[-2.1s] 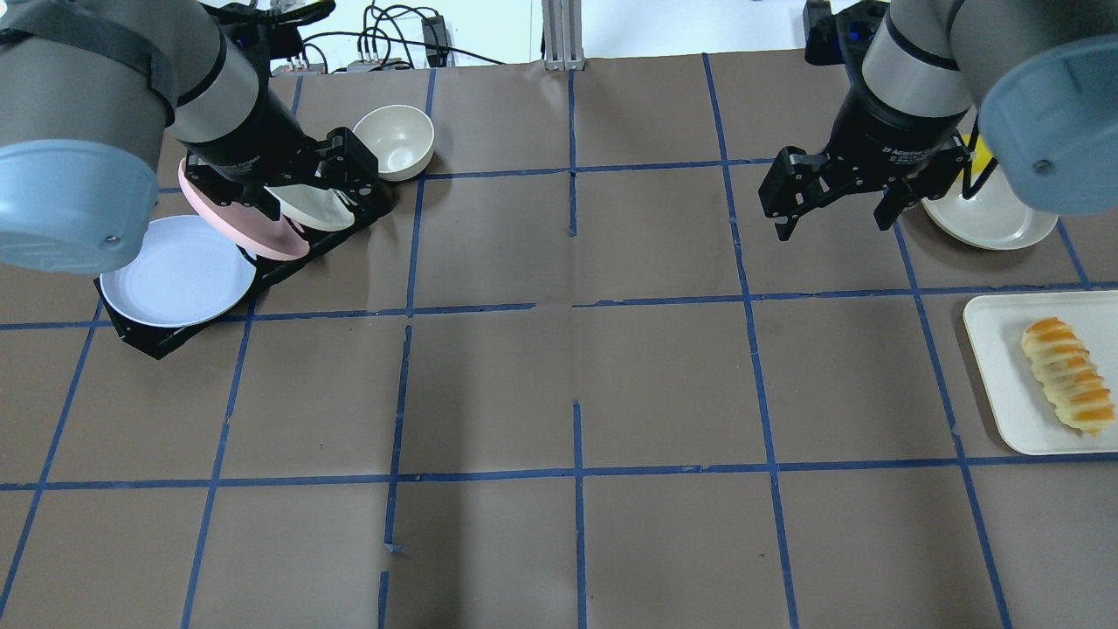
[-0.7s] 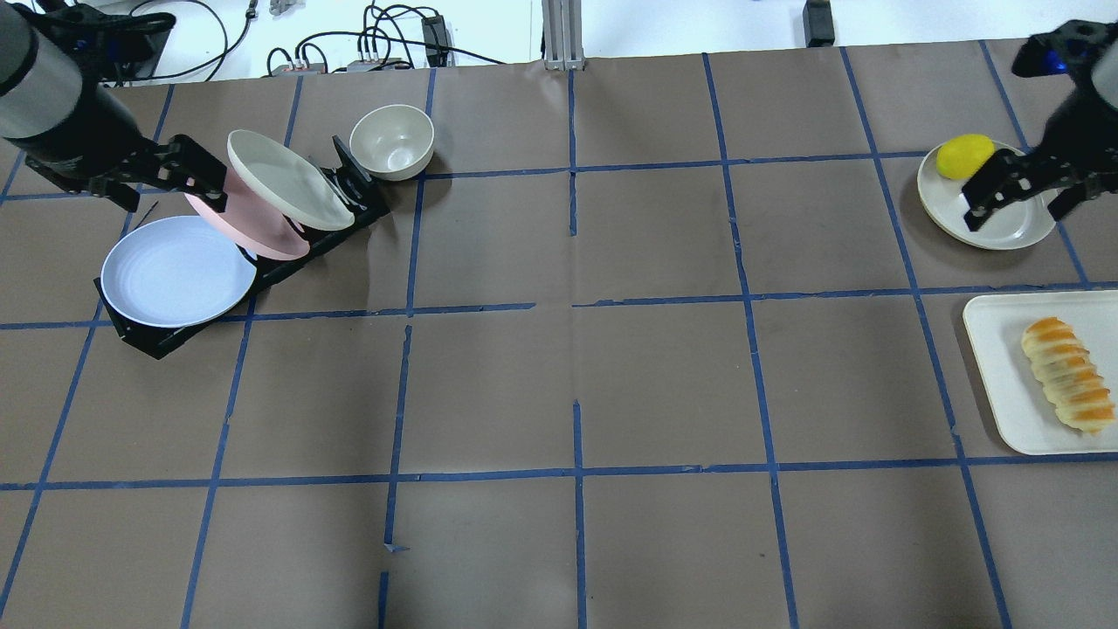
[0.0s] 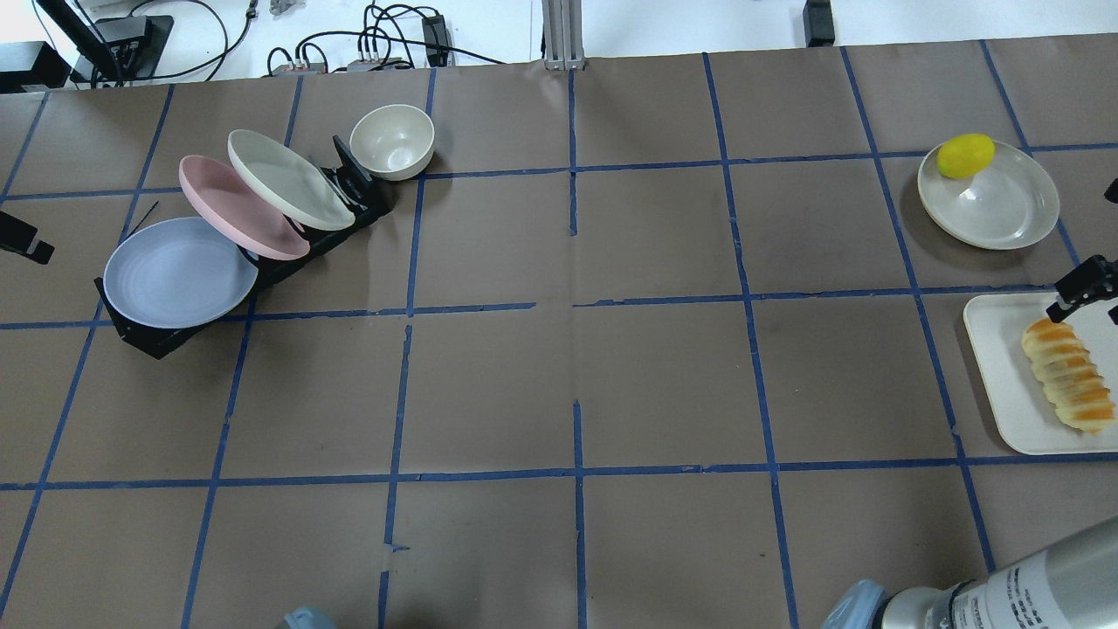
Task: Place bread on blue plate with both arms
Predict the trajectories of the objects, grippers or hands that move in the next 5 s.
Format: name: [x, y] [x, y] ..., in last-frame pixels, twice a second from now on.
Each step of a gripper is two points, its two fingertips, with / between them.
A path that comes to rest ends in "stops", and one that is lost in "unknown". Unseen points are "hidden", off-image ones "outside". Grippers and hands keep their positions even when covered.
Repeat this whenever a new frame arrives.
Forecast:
blue plate: [178, 273] [178, 273] [178, 273] [178, 273] [178, 273] [178, 273] [179, 273] [164, 266] [116, 266] [148, 269] [296, 266]
golden bread roll: [1067, 374] [1067, 377] [1067, 382] [1078, 350] [1104, 269] [1060, 211] [931, 199] [827, 232] [800, 252] [802, 263] [806, 261]
robot's left gripper: outside/[46, 254] [19, 220]/[72, 229] [54, 199]/[99, 206] [102, 196]/[144, 204] [123, 210]/[162, 217] [123, 233]/[161, 236] [137, 243]/[161, 243] [131, 235]/[133, 235] [57, 233]/[60, 233] [13, 249]/[17, 248] [200, 245]/[205, 244]
robot's right gripper: [1056, 316]/[1114, 318] [1034, 344]/[1088, 348] [1043, 363]/[1086, 365] [1065, 368]/[1073, 368] [1109, 262]/[1116, 261] [1049, 149]/[1058, 147] [911, 173]/[921, 172] [811, 207]/[821, 207] [789, 231]/[799, 231] [794, 245]/[804, 245] [801, 253]/[811, 252]

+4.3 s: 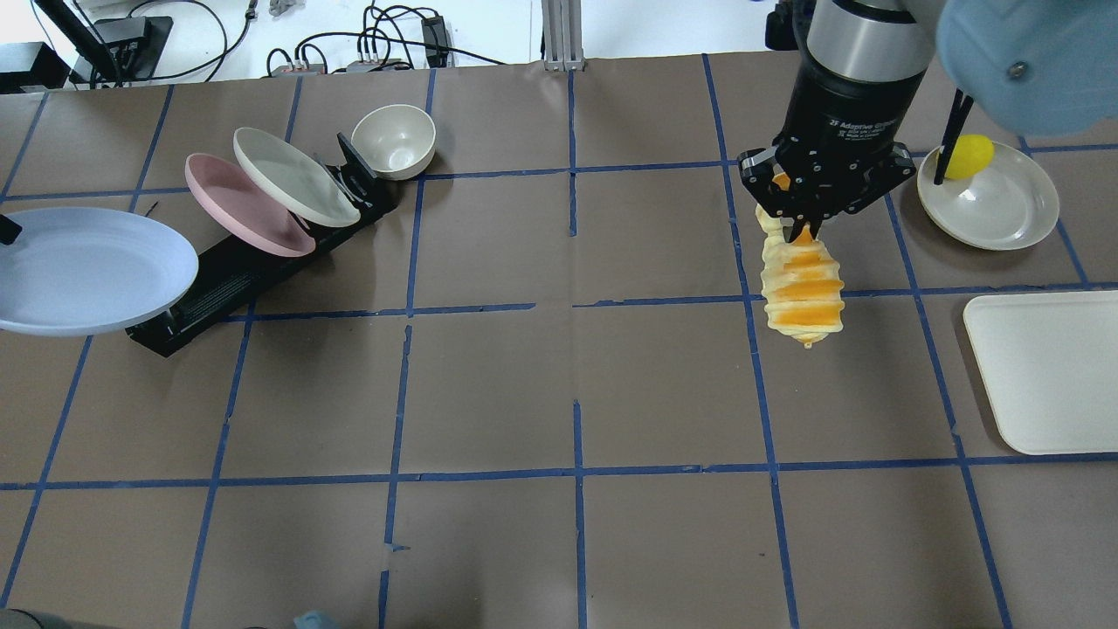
blue plate: [84, 271] [233, 267] [382, 264] [541, 278] [579, 305] [569, 359] [571, 369] stops
golden bread roll: [800, 264] [804, 262] [808, 260] [811, 259] [810, 260] [807, 263] [765, 302] [684, 337] [606, 351] [575, 364] [578, 365]
robot's left gripper: [13, 238]/[17, 237] [103, 255]/[108, 253] [324, 241]/[329, 239] [457, 269]/[461, 267] [496, 289]/[508, 285] [462, 288]/[531, 269] [290, 221]/[361, 220] [202, 212]/[277, 210] [189, 214]/[267, 208] [180, 242]/[261, 233] [163, 245]/[247, 236]
robot's right gripper: [791, 240]/[801, 240] [799, 254]/[808, 254] [800, 241]/[810, 241] [802, 234]/[811, 233] [801, 234]/[811, 233] [798, 237]/[808, 237] [762, 273]/[771, 273] [678, 310]/[686, 310] [603, 322]/[610, 322] [568, 337]/[575, 337] [566, 342]/[579, 340]

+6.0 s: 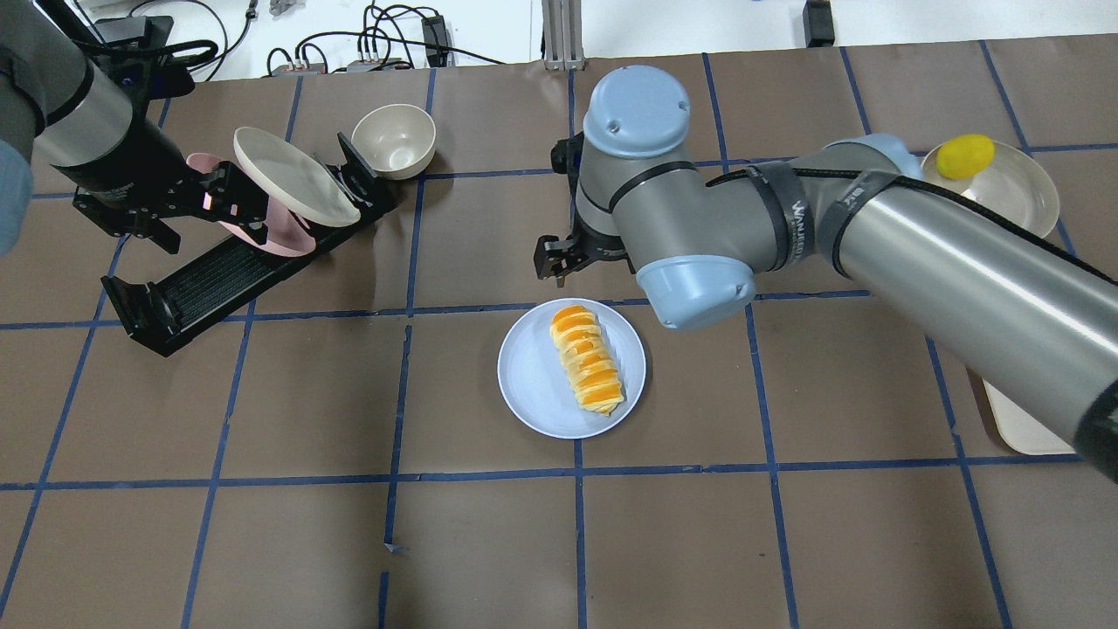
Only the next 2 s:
robot's left gripper: [181, 245]/[261, 237] [178, 242]/[259, 234] [181, 244]/[262, 235] [235, 246]/[311, 237] [199, 220]/[283, 212]
robot's right gripper: [561, 282]/[628, 270] [642, 240]/[715, 231] [711, 248]/[796, 243] [740, 251]/[836, 248] [746, 253]/[843, 250]

